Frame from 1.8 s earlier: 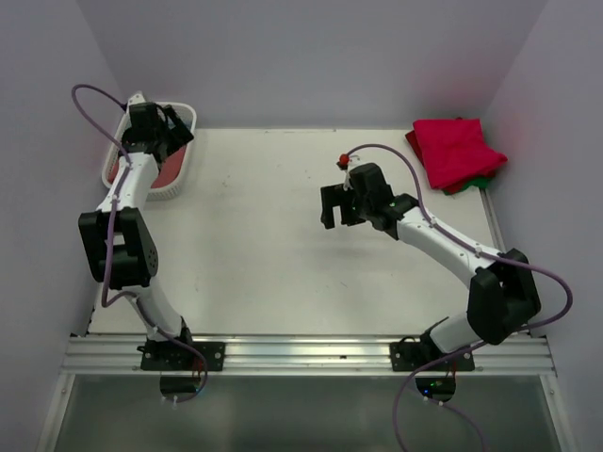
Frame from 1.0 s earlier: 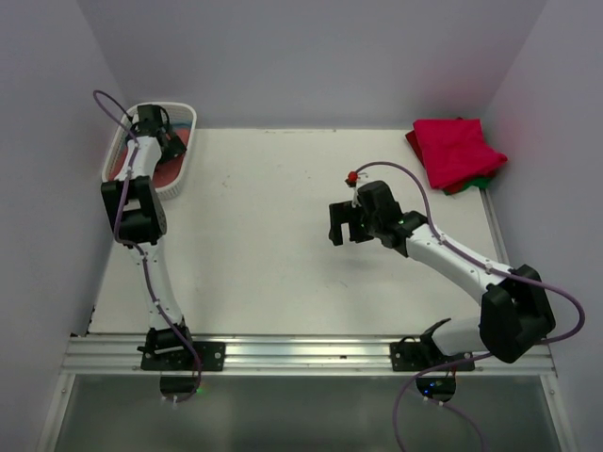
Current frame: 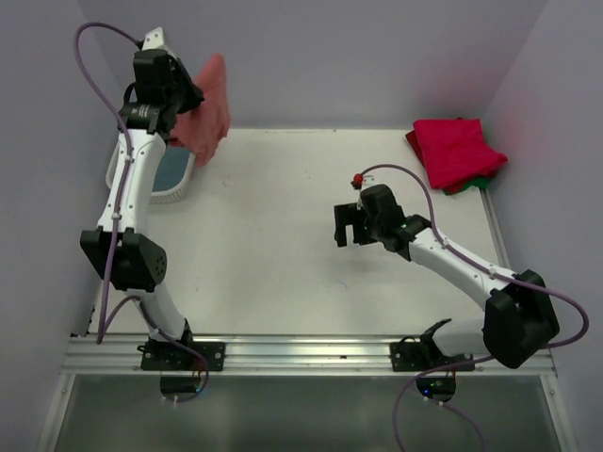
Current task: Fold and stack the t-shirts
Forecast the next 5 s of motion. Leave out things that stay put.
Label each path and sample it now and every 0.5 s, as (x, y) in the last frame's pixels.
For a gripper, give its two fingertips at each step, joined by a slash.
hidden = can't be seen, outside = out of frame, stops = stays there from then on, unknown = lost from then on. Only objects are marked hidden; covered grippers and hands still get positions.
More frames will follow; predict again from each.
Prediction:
salmon-red t-shirt: (201, 113) (252, 179) (341, 244) (310, 257) (279, 269) (275, 265) (292, 260) (272, 247) stops
robot's left gripper: (197, 93)/(197, 93) (256, 149)/(256, 148) (322, 221)/(322, 221) (255, 239)/(275, 223) (289, 271)/(320, 279) (270, 279)/(277, 282) (286, 255)/(286, 255) (220, 218)/(220, 218) (226, 223)/(226, 223) (221, 225)/(221, 225) (221, 228)/(221, 228)
robot's right gripper: (336, 236)/(367, 230) (370, 214)/(405, 218) (384, 214)/(419, 221) (376, 219)/(412, 223) (365, 232)/(399, 233) (365, 232)/(399, 233) (364, 231)/(398, 232) (334, 245)/(360, 242) (279, 247)/(302, 236) (276, 253)/(293, 244) (292, 255)/(293, 255)

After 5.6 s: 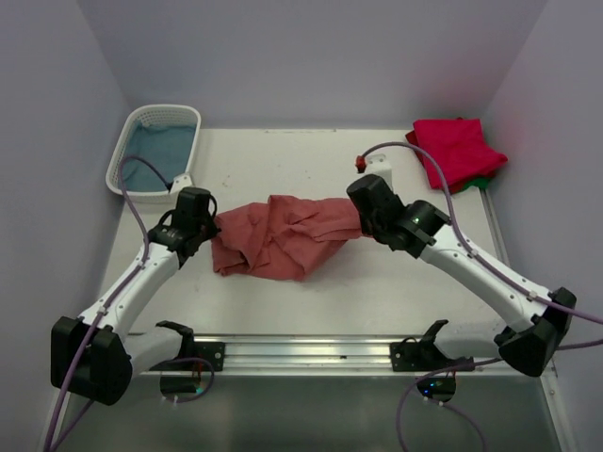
salmon-red t-shirt: (283, 235) (312, 265) (325, 268) (331, 269) (330, 268) (330, 268) (321, 262) (300, 254) (292, 252) stops
robot's left gripper: (209, 227)/(209, 227) (188, 235)/(219, 221) (267, 261)/(295, 275) (280, 263)/(303, 283) (298, 265)/(319, 287) (297, 273)/(298, 274) (276, 238)/(276, 238) (223, 196)/(247, 190) (229, 197)/(257, 192) (230, 236)/(245, 232) (230, 242)/(245, 237)
robot's right gripper: (371, 215)/(371, 215) (409, 235)/(410, 235) (398, 238)/(399, 237) (392, 238)/(393, 238) (392, 238)/(393, 238) (396, 238)/(396, 238) (398, 238)/(399, 238) (396, 237)/(397, 237) (393, 237)/(394, 237) stops

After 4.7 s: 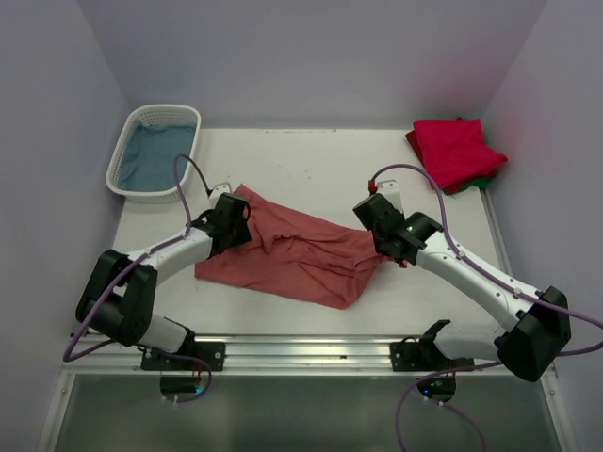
robot's left gripper: (230, 239)/(244, 234) (230, 246)/(243, 242) (237, 244)/(237, 244) (232, 209)/(232, 209) (227, 213)/(227, 213) stops
robot's right gripper: (391, 240)/(391, 240) (391, 240)/(392, 239) (391, 240)/(392, 239) (392, 241)/(392, 241) (390, 247)/(416, 245) (419, 253)/(435, 257) (397, 258)/(408, 260) (400, 264)/(411, 265) (401, 263)/(414, 265) (403, 267)/(415, 269) (410, 261)/(411, 261)

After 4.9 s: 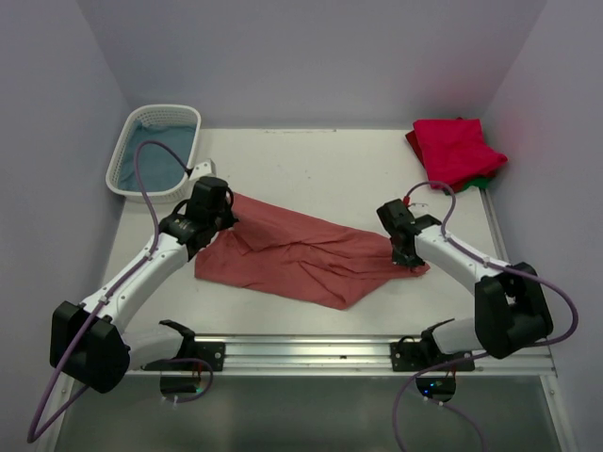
salmon-red t-shirt: (298, 253) (303, 251) (274, 198) (286, 198) (299, 200) (307, 213) (312, 233) (317, 253) (327, 235) (334, 211) (335, 211)
robot's left gripper: (229, 213)/(229, 213) (220, 183)/(220, 183) (145, 122)/(145, 122) (36, 180)/(36, 180) (200, 93)/(200, 93) (21, 226)/(21, 226) (151, 105)/(151, 105) (215, 167)/(215, 167) (224, 141)/(224, 141) (209, 115)/(239, 111) (263, 187)/(263, 187)
robot's right gripper: (410, 263)/(410, 263) (407, 222)/(407, 222) (451, 150)/(452, 150) (585, 153)/(586, 153) (402, 124)/(403, 124) (561, 184)/(562, 183) (473, 132)/(473, 132) (401, 196)/(401, 196) (404, 150)/(404, 150) (394, 162)/(422, 172) (406, 178)/(406, 178)

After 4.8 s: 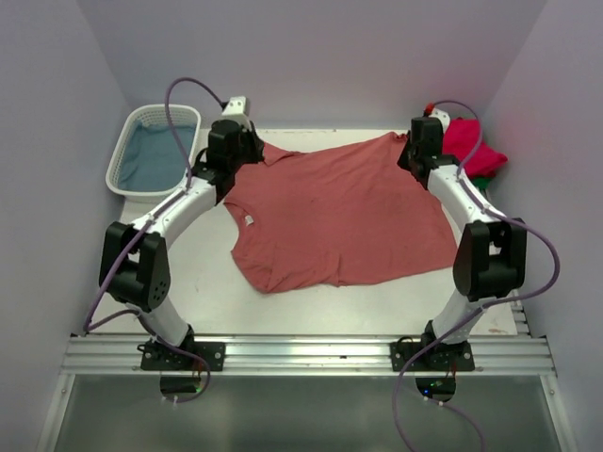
salmon-red t-shirt: (334, 211) (335, 210) (336, 210) (322, 209) (318, 208) stops
robot's left gripper: (262, 144)/(262, 144) (260, 215)/(260, 215) (240, 211)/(240, 211) (221, 190)/(221, 190) (243, 182)/(256, 180) (243, 236)/(254, 235) (250, 237)/(258, 236) (256, 236)/(257, 236) (241, 232)/(241, 232) (226, 225)/(226, 225) (226, 226)/(226, 226)
robot's right gripper: (406, 160)/(410, 161) (406, 185)/(406, 186) (404, 208)/(404, 209) (405, 206)/(406, 206) (389, 212)/(404, 215) (388, 222)/(400, 224) (390, 223)/(398, 225) (393, 224)/(395, 225) (417, 238)/(425, 241) (431, 255)/(445, 266) (428, 268)/(436, 275)

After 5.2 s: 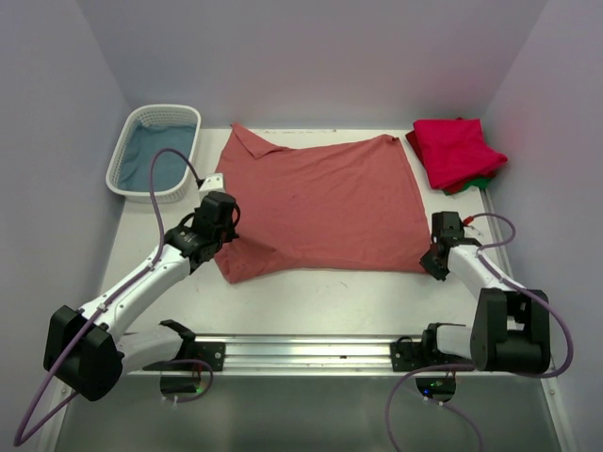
salmon-red t-shirt: (318, 205) (318, 205) (317, 200) (317, 195) (317, 193) (317, 192) (311, 198) (312, 210) (311, 215) (311, 215) (316, 208)
robot's left gripper: (226, 226)/(226, 226) (225, 226)/(225, 226) (220, 221)/(220, 221) (232, 183)/(232, 183) (246, 160)/(246, 160) (237, 179)/(237, 179) (213, 216)/(213, 216) (205, 251)/(205, 251) (199, 251)/(199, 251) (235, 200)/(235, 200) (243, 197)/(243, 197)
robot's right gripper: (428, 269)/(432, 273) (429, 264)/(429, 265) (430, 253)/(430, 253) (424, 229)/(425, 229) (424, 210)/(424, 210) (421, 215)/(421, 215) (411, 239)/(411, 240) (420, 268)/(420, 268) (420, 274)/(421, 274) (409, 242)/(410, 242) (409, 225)/(410, 225)

